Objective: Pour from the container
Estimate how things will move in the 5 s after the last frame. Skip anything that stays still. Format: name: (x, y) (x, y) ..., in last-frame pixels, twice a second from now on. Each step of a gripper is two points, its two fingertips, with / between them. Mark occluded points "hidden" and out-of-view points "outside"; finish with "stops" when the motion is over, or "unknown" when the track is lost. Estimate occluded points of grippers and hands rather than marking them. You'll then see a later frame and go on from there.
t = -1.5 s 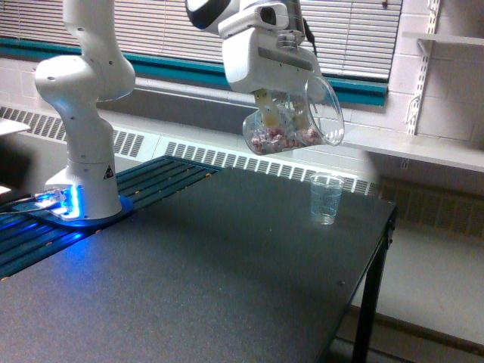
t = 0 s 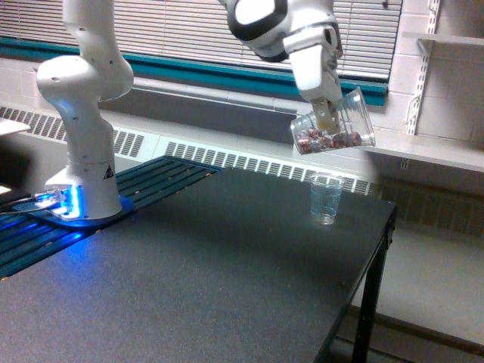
clear plastic container: (334, 125) (339, 122) (337, 123) (327, 128) (316, 132) (312, 140) (309, 146) (304, 149) (300, 151) (303, 153) (306, 154)
red beads: (325, 141) (330, 137) (329, 136) (319, 140) (309, 144) (305, 151) (303, 156) (298, 158) (293, 159) (296, 160) (299, 161)
gripper: (332, 134)/(333, 134) (337, 129)/(338, 130) (337, 128)/(336, 128) (328, 130)/(328, 130) (314, 137)/(314, 137) (309, 144)/(308, 144) (307, 150)/(306, 150) (301, 152)/(301, 151) (296, 154)/(296, 153) (300, 155)/(300, 154) (302, 156)/(301, 155)

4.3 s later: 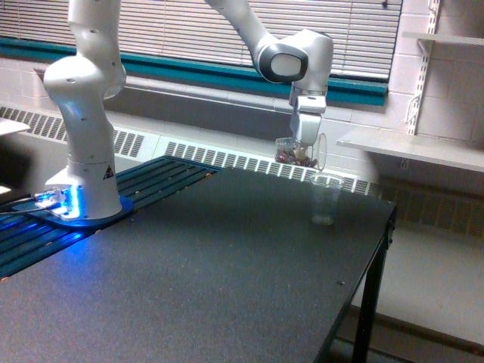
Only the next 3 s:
red beads: (295, 159) (299, 161) (299, 160) (295, 160) (299, 161) (308, 172) (327, 214)

